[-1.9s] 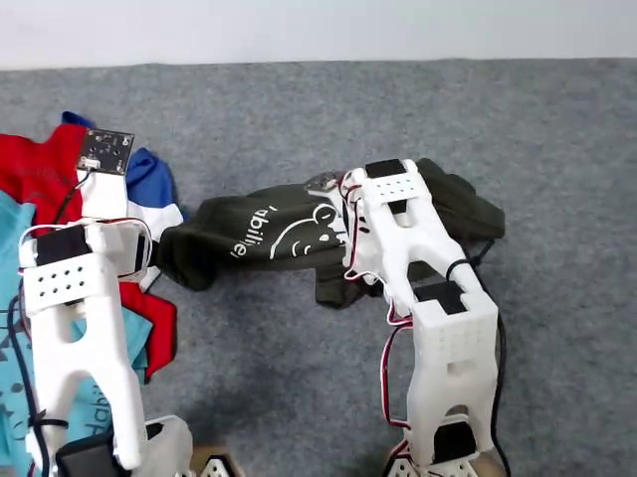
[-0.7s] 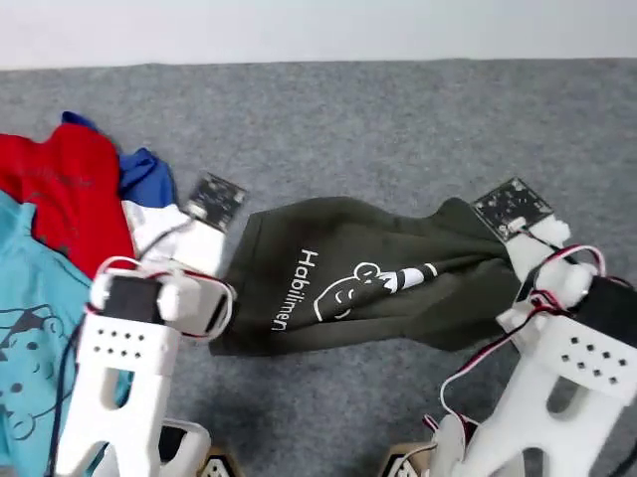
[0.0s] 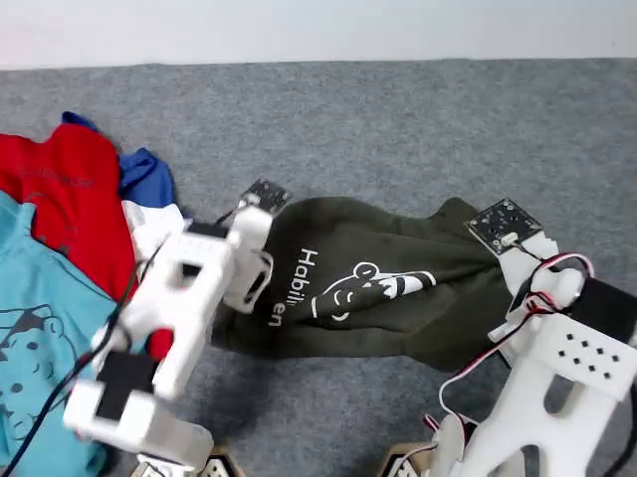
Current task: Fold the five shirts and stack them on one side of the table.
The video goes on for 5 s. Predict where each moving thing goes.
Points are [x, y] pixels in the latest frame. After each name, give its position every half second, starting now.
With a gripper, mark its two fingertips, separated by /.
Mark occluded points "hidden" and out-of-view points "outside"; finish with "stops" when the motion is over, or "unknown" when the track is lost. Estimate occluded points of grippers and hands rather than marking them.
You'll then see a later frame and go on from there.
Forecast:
dark green T-shirt: [368, 281] [371, 281] [372, 280] [372, 280] [373, 278] [374, 271] [370, 258] [340, 247] [295, 272] [325, 314] [341, 336]
left gripper: [231, 293]/[245, 303] [201, 234]/[223, 245] [181, 238]/[209, 254] [200, 279]/[221, 296] [221, 295]/[233, 307] [214, 274]/[223, 282] [197, 249]/[203, 254] [152, 188]/[160, 191] [65, 160]/[78, 162] [139, 217]/[149, 220] [197, 241]/[204, 245]
right gripper: [500, 309]/[506, 305] [500, 309]/[506, 305] [500, 309]/[506, 305] [500, 309]/[506, 305] [502, 305]/[508, 301] [506, 299]/[512, 295] [517, 282]/[523, 278] [552, 241]/[559, 237] [556, 229]/[566, 226] [532, 251]/[540, 247] [501, 255]/[507, 251]

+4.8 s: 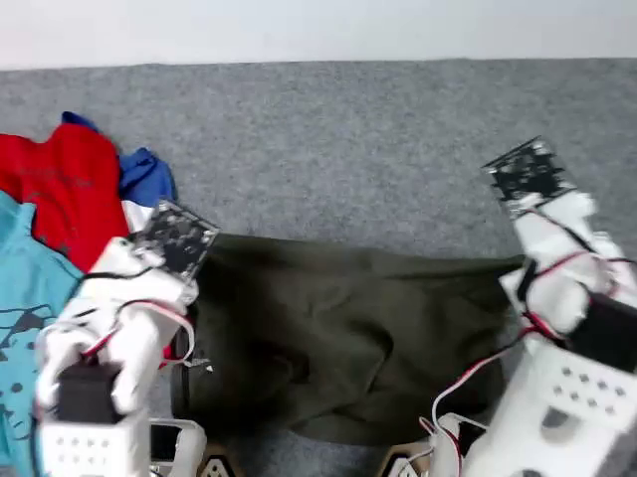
dark green T-shirt: [343, 340] [338, 331] [335, 315] [333, 294] [332, 287] [332, 287] [332, 287] [331, 284] [329, 279] stops
left gripper: [184, 250]/[191, 254] [215, 226]/[222, 230] [230, 200]/[237, 204] [232, 173]/[239, 176] [214, 165]/[232, 174] [205, 169]/[232, 182] [207, 185]/[233, 197] [210, 180]/[232, 191] [215, 158]/[229, 165] [219, 144]/[226, 149] [218, 163]/[225, 168]
right gripper: [518, 264]/[525, 260] [475, 241]/[482, 237] [457, 212]/[463, 209] [454, 180]/[461, 177] [446, 170]/[470, 162] [447, 177]/[478, 165] [448, 177]/[479, 165] [448, 177]/[479, 165] [449, 177]/[479, 165] [446, 178]/[474, 167] [429, 185]/[449, 177]

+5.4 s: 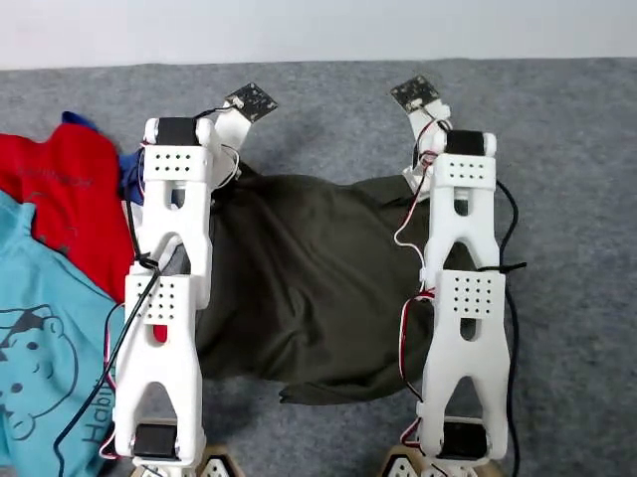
dark green T-shirt: [327, 276] [327, 271] [327, 265] [341, 206] [369, 154] [378, 164] [394, 188] [414, 220] [398, 284] [391, 285] [363, 267]
left gripper: [217, 179]/[224, 183] [220, 158]/[227, 162] [222, 136]/[229, 140] [224, 67]/[232, 71] [188, 10]/[202, 15] [123, 3]/[144, 11] [133, 24]/[152, 34] [174, 130]/[183, 137] [163, 228]/[171, 238] [209, 246]/[216, 251] [202, 192]/[209, 196]
right gripper: [415, 190]/[429, 186] [419, 173]/[430, 169] [423, 155]/[432, 152] [478, 87]/[487, 84] [580, 35]/[587, 34] [635, 60]/[635, 60] [635, 112]/[635, 112] [635, 128]/[635, 128] [619, 143]/[621, 142] [540, 137]/[548, 133] [497, 134]/[505, 130]

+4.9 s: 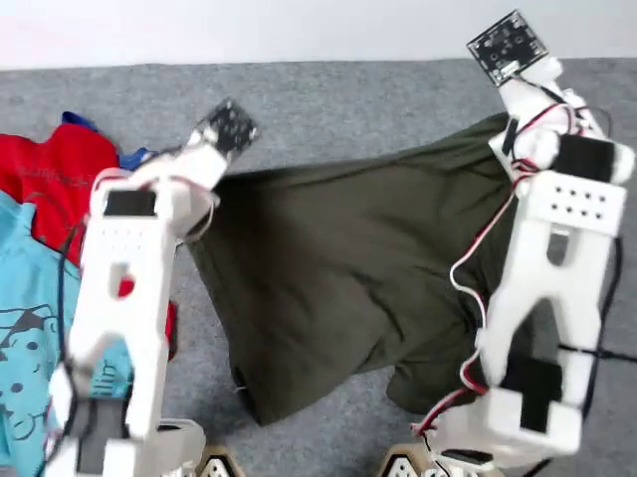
dark green T-shirt: [363, 270] [360, 255] [364, 259] stops
left gripper: [199, 202]/[206, 206] [216, 151]/[223, 155] [211, 151]/[225, 160] [206, 151]/[227, 165] [202, 147]/[229, 164] [204, 217]/[230, 235] [206, 287]/[231, 307] [215, 337]/[239, 360] [215, 342]/[227, 354] [211, 313]/[219, 320] [201, 299]/[216, 312]
right gripper: [501, 132]/[509, 128] [482, 140]/[490, 136] [481, 149]/[497, 143] [481, 157]/[505, 149] [480, 172]/[513, 160] [470, 253]/[500, 242] [461, 334]/[487, 324] [449, 378]/[476, 371] [462, 370]/[485, 365] [486, 335]/[509, 331] [477, 358]/[500, 354]

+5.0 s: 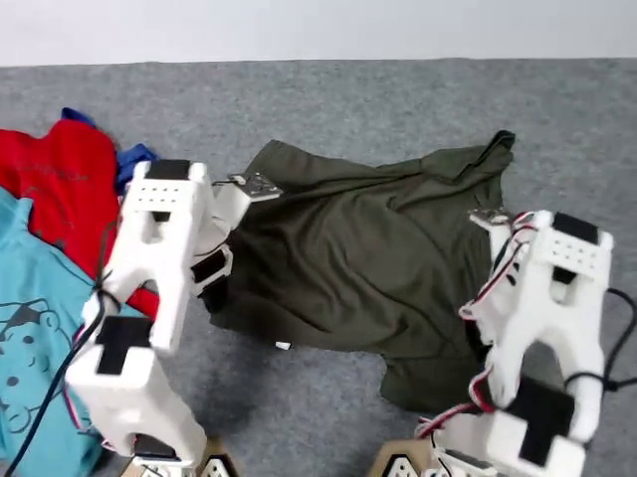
left gripper: [201, 299]/[216, 312] [182, 296]/[209, 320] [182, 296]/[210, 320] [183, 297]/[211, 321] [187, 301]/[214, 325] [191, 305]/[218, 329] [207, 310]/[233, 331] [214, 287]/[228, 295] [209, 283]/[228, 293] [196, 309]/[220, 332] [201, 313]/[216, 326]
right gripper: [477, 358]/[500, 354] [477, 371]/[499, 367] [486, 358]/[500, 355] [493, 347]/[501, 345] [492, 345]/[500, 343] [491, 342]/[499, 340] [486, 337]/[494, 335] [485, 343]/[493, 341] stops

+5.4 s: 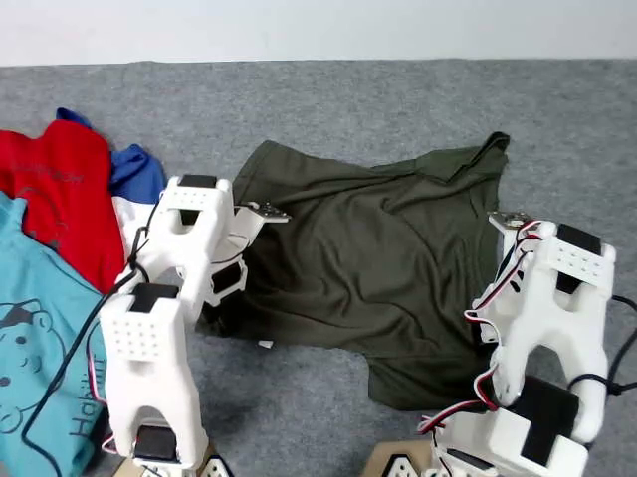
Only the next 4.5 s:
dark green T-shirt: [359, 263] [370, 248] [388, 212] [348, 184] [333, 252] [323, 310] [353, 304] [369, 296] [367, 275] [363, 238]
left gripper: [205, 316]/[213, 322] [211, 266]/[219, 271] [210, 176]/[218, 180] [121, 48]/[134, 51] [46, 127]/[50, 134] [0, 209]/[12, 215] [123, 215]/[132, 220] [205, 205]/[213, 209] [222, 160]/[230, 164] [219, 117]/[227, 121]
right gripper: [485, 346]/[493, 344] [493, 337]/[501, 335] [524, 253]/[532, 250] [579, 179]/[590, 177] [613, 226]/[619, 227] [633, 256]/[635, 258] [575, 248]/[582, 246] [523, 233]/[531, 229] [516, 184]/[524, 180] [493, 134]/[501, 130]

